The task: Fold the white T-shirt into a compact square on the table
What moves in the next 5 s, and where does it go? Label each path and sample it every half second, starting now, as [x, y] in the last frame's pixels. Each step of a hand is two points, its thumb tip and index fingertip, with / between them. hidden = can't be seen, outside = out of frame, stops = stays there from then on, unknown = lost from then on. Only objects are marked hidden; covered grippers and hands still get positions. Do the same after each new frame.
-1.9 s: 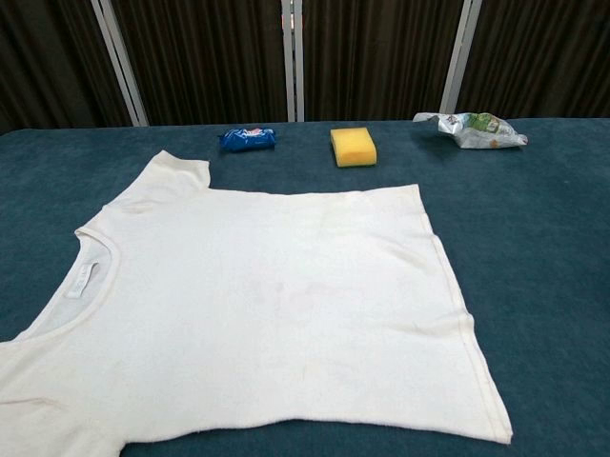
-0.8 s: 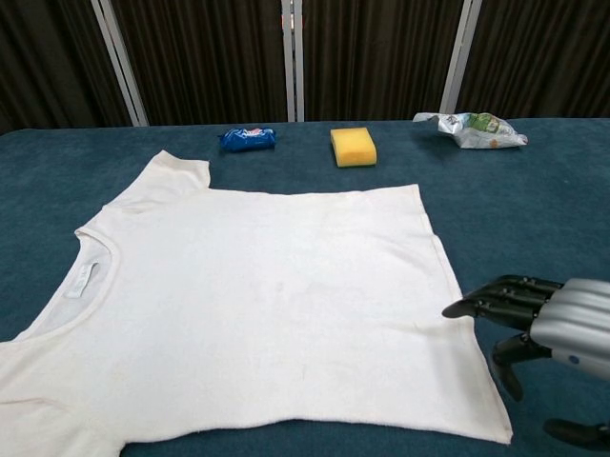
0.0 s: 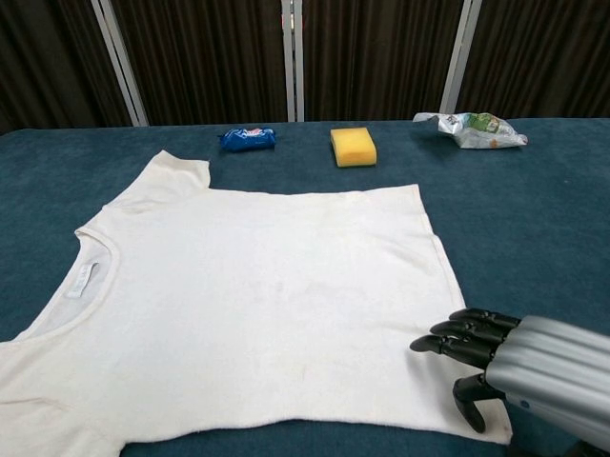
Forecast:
left robot hand: outside outside outside outside [0, 414]/[23, 369] [0, 448]/[8, 438] [0, 455]/[1, 447] [0, 455]/[0, 444] [0, 455]/[9, 443] [0, 455]/[26, 432] [2, 455]/[33, 428]
right robot hand: [506, 455]/[482, 431] [490, 431]/[477, 418] [484, 421]/[473, 412] [481, 398]/[472, 398] [478, 384]/[470, 389] [475, 384]/[467, 388] [472, 382]/[463, 388] [471, 382]/[462, 390] [470, 383]/[460, 391] stops

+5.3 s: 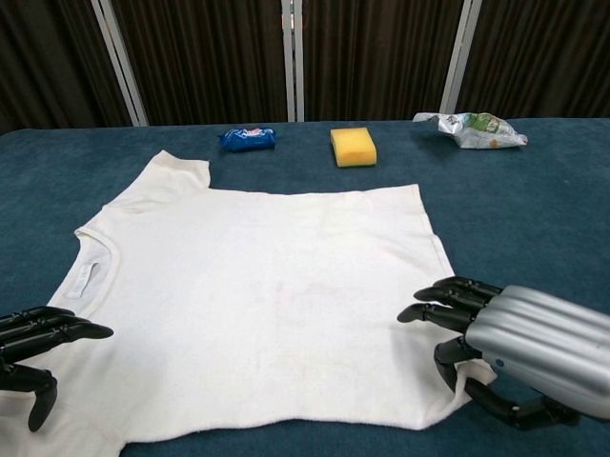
white T-shirt: [238, 311] [238, 311] [238, 312] [237, 323] [235, 343] [233, 363] [232, 368] [235, 349] [238, 323] [239, 308] [240, 300]
left robot hand: [5, 455]/[33, 430] [5, 450]/[26, 429] [4, 440]/[11, 425] [0, 443]/[0, 435] [0, 455]/[0, 455] [0, 455]/[0, 455] [0, 449]/[0, 444] [0, 381]/[6, 368] [19, 281]/[36, 270] [59, 252]/[77, 241] [83, 237]/[96, 227]
right robot hand: [465, 383]/[456, 391] [467, 385]/[456, 394] [470, 391]/[458, 400] [491, 413]/[478, 425] [523, 438]/[508, 450] [544, 455]/[526, 455] [548, 449]/[529, 455] [514, 381]/[499, 389] [469, 283]/[457, 280] [446, 252]/[435, 249] [433, 237]/[424, 233]

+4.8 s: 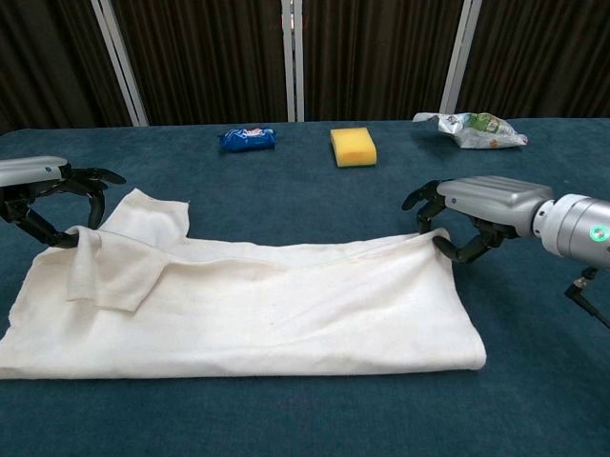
left robot hand: [77, 241]/[91, 230] [91, 231]/[103, 223] [103, 221]/[113, 212] [101, 211]/[112, 203] [103, 213]/[113, 205] [102, 217]/[112, 209] [97, 233]/[120, 220] [87, 256]/[119, 181] [67, 244]/[107, 162] [74, 253]/[121, 185] [70, 266]/[110, 220]
right robot hand: [434, 240]/[424, 236] [432, 233]/[423, 229] [432, 233]/[424, 229] [433, 233]/[424, 229] [430, 243]/[415, 229] [447, 224]/[410, 164] [520, 223]/[470, 139] [559, 234]/[503, 139] outside outside outside

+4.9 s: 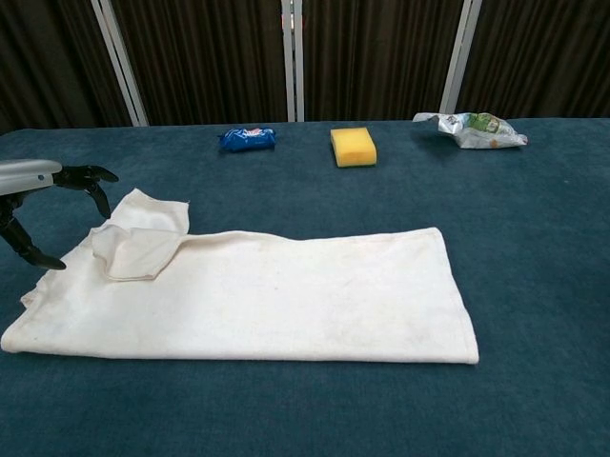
left robot hand: [66, 267]/[108, 218] [86, 262]/[119, 226] [100, 255]/[113, 245] [111, 241]/[105, 232] [122, 200]/[111, 192] [123, 194]/[114, 178] [143, 200]/[144, 158] [140, 204]/[149, 174] [146, 213]/[147, 187] [145, 214]/[139, 190] [143, 210]/[136, 190]

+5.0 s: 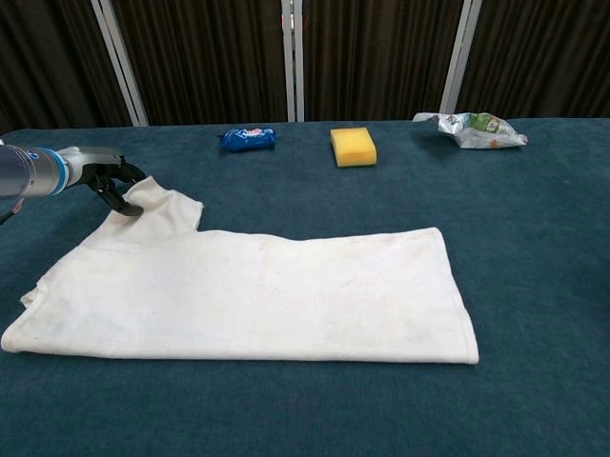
left robot hand: [143, 210]/[136, 190] [139, 209]/[133, 190] [126, 213]/[129, 190] [112, 237]/[118, 218] [90, 262]/[99, 251] [73, 284]/[95, 271] [63, 299]/[93, 276] [34, 260]/[98, 186] outside outside outside
right robot hand: outside outside outside outside outside outside outside outside outside [592, 333]/[507, 243] [552, 336]/[468, 285]

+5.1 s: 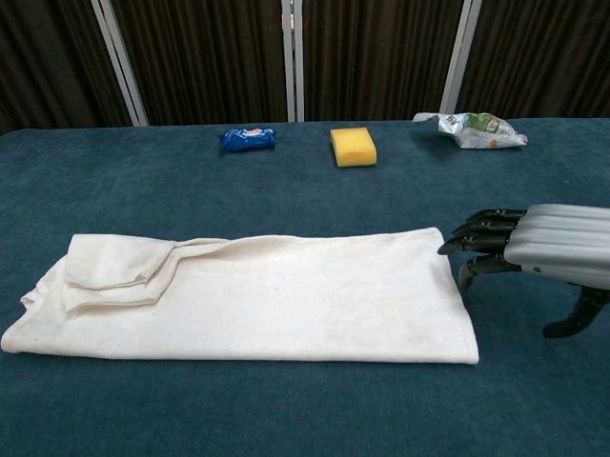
white T-shirt: [244, 299] [244, 299] [244, 299] [243, 299] [241, 298] [242, 298] [250, 298] [290, 300] [342, 300] [357, 302] [315, 299]
right robot hand: [544, 332]/[463, 288] [503, 320]/[430, 282] [476, 315]/[402, 275] [456, 303]/[381, 265] [438, 285]/[379, 258] [443, 288]/[414, 279] [462, 288]/[432, 279] [516, 286]/[489, 277] [577, 272]/[546, 262] [581, 264]/[547, 256] [454, 248]/[421, 242]

